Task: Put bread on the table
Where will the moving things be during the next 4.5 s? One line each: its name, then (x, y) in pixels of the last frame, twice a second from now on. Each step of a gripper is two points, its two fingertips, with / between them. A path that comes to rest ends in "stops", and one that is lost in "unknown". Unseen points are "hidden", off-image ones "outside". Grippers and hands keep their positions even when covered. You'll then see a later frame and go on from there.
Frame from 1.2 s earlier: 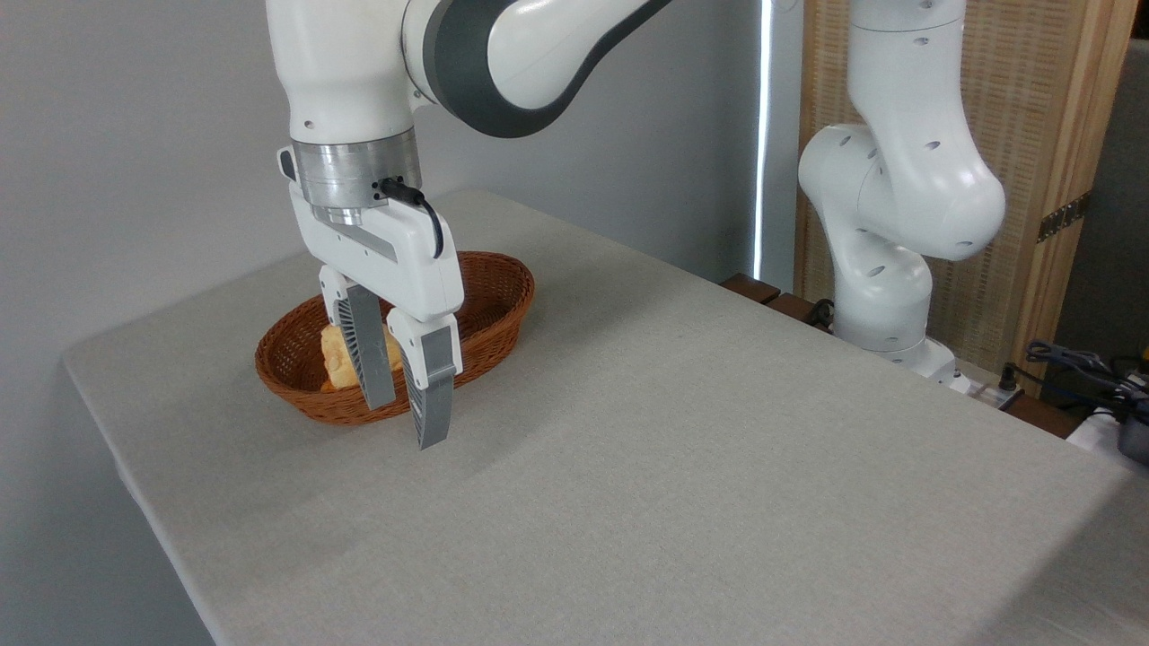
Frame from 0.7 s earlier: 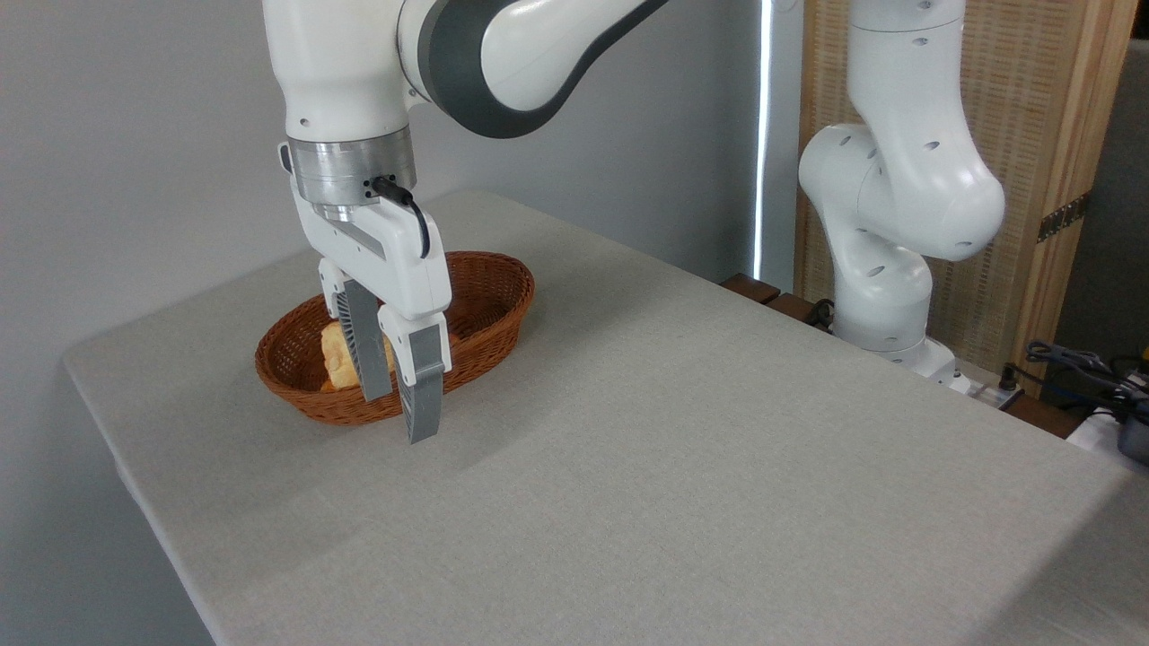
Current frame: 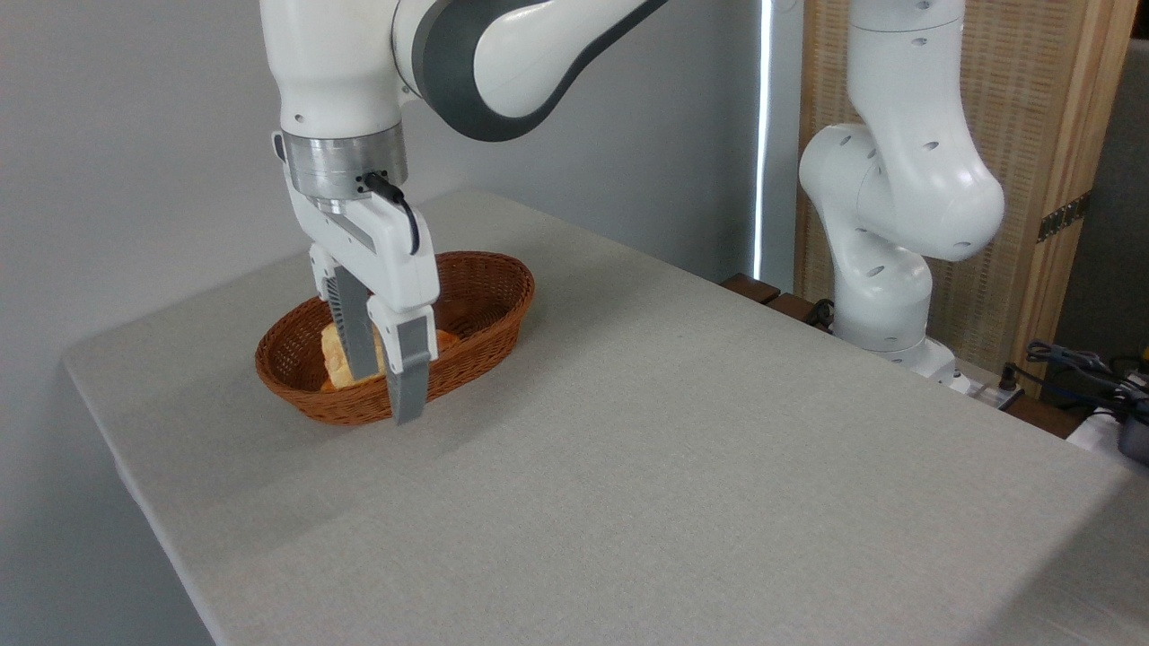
round golden bread roll: (364, 355) (364, 355) (364, 355) (366, 355) (356, 352) (349, 369) (368, 411) (394, 457) (382, 449) (384, 448)
white gripper with grey fingers: (408, 420)/(363, 375) (376, 380)/(340, 335) (374, 373)/(347, 333) (375, 378)/(354, 348) (362, 366)/(345, 341) (356, 380)/(334, 352) (380, 423)/(348, 385) (410, 473)/(368, 422) (398, 451)/(355, 404) (369, 391)/(324, 346)

